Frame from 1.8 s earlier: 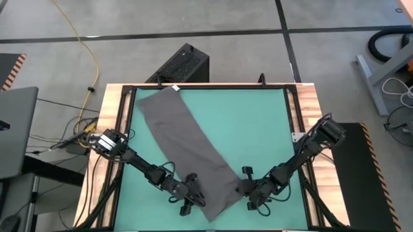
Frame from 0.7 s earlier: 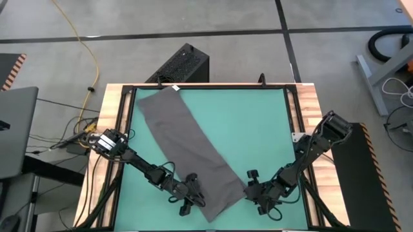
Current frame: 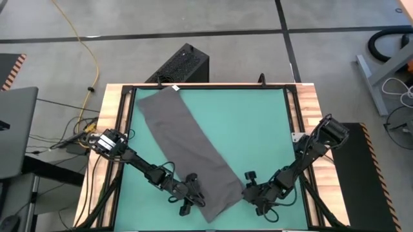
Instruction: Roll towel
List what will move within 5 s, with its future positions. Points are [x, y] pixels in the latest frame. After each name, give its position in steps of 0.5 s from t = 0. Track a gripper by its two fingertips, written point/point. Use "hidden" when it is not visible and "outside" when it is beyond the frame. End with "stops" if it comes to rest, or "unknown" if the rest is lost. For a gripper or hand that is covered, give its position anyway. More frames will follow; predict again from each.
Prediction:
grey towel: [188, 151] [188, 151] [188, 151] [188, 151] [188, 151] [188, 151] [187, 152] [179, 158] [175, 160] stops
robot's left gripper: [199, 199]/[198, 205] [199, 199]/[198, 205] [199, 199]/[198, 205] [199, 199]/[198, 205] [199, 199]/[198, 205] [199, 199]/[198, 205] [197, 201]/[196, 206] [173, 207]/[171, 212] [169, 188]/[168, 194] [181, 178]/[181, 184] [178, 190]/[177, 196]
robot's right gripper: [244, 199]/[242, 194] [243, 200]/[242, 196] [244, 201]/[243, 197] [244, 195]/[244, 193] [247, 194]/[247, 192] [252, 188]/[251, 184] [245, 191]/[244, 185] [232, 189]/[231, 184] [222, 185]/[222, 180] [203, 174]/[203, 169] [189, 152]/[189, 148]

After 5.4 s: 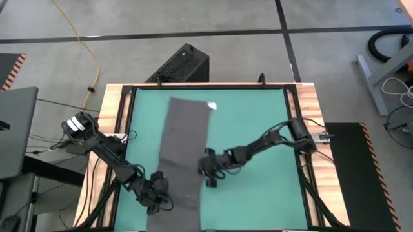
grey towel: [181, 168] [185, 166] [185, 165] [203, 165] [208, 167] [206, 167] [209, 167] [218, 169] [218, 171] [201, 154] [196, 154]
robot's left gripper: [166, 194]/[166, 199] [165, 190]/[165, 195] [167, 198]/[167, 204] [163, 179]/[163, 184] [154, 142]/[156, 148] [151, 160]/[152, 165] [150, 154]/[150, 159] [151, 131]/[153, 136] [166, 125]/[168, 130] [147, 107]/[149, 111] [164, 117]/[167, 121]
robot's right gripper: [201, 174]/[201, 172] [199, 136]/[200, 133] [213, 130]/[214, 129] [247, 160]/[247, 159] [255, 191]/[255, 190] [250, 179]/[250, 178] [256, 181]/[256, 181] [254, 195]/[254, 194] [244, 191]/[244, 190] [234, 182]/[234, 181] [242, 176]/[242, 175]

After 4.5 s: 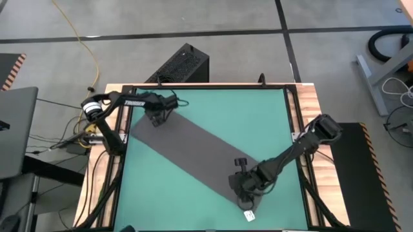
grey towel: [201, 154] [196, 154] [191, 153] [187, 153] [187, 153] [182, 153] [169, 157] [166, 159] stops
robot's left gripper: [147, 107]/[149, 111] [164, 117]/[167, 121] [164, 118]/[166, 123] [168, 112]/[171, 116] [189, 154]/[190, 159] [177, 168]/[179, 173] [157, 169]/[158, 174] [162, 181]/[163, 187] [170, 216]/[169, 223] stops
robot's right gripper: [234, 182]/[234, 181] [242, 176]/[242, 175] [244, 196]/[244, 196] [236, 195]/[236, 194] [239, 191]/[238, 190] [230, 193]/[230, 192] [221, 200]/[221, 199] [212, 205]/[210, 202] [212, 215]/[208, 208] [212, 213]/[205, 208] [207, 216]/[201, 212]

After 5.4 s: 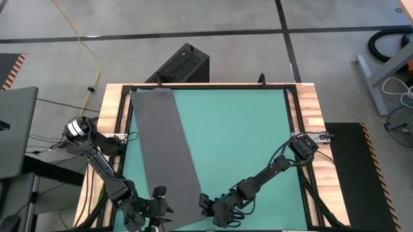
robot's left gripper: [173, 214]/[172, 221] [174, 216]/[172, 223] [174, 228]/outside [172, 226]/outside [169, 222]/[169, 228] [166, 229]/[166, 229] [170, 231]/outside [173, 228]/outside [169, 217]/[168, 226] [166, 220]/[166, 220] [162, 225]/[162, 225]
robot's right gripper: [206, 217]/[202, 214] [203, 208]/[203, 208] [205, 202]/[205, 202] [205, 202]/[205, 202] [205, 203]/[205, 202] [212, 206]/[212, 205] [210, 208]/[210, 208] [211, 208]/[211, 207] [210, 206]/[210, 206] [211, 209]/[211, 209] [207, 210]/[207, 210]

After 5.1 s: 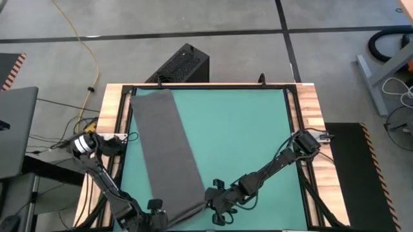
robot's left gripper: [162, 230]/[162, 231] outside outside [160, 215]/[160, 219] [183, 207]/[183, 207] stops
robot's right gripper: [206, 208]/[206, 207] [204, 211]/[204, 210] [202, 198]/[202, 198] [204, 191]/[204, 191] [204, 191]/[204, 190] [204, 191]/[204, 189] [210, 192]/[210, 189] [212, 206]/[208, 197] [212, 209]/[207, 199] [208, 202]/[206, 198] [207, 208]/[207, 207]

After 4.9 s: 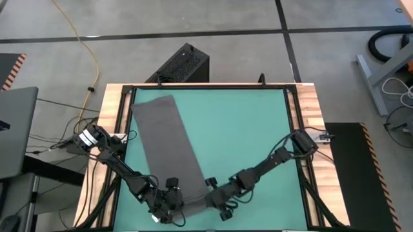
robot's left gripper: [183, 204]/[183, 204] [185, 208]/[185, 208] [186, 210]/[186, 210] [179, 219]/[179, 227] [176, 221]/[177, 229] [173, 221]/[174, 229] [170, 225]/[170, 225] [169, 227]/[169, 227] [164, 220]/[164, 222] [170, 228]/[170, 230] [180, 208]/[180, 208]
robot's right gripper: [207, 207]/[207, 207] [208, 208]/[208, 208] [207, 201]/[207, 200] [207, 202]/[207, 201] [207, 201]/[207, 201] [206, 199]/[206, 199] [209, 204]/[209, 204] [209, 202]/[209, 201] [207, 191]/[208, 191] stops

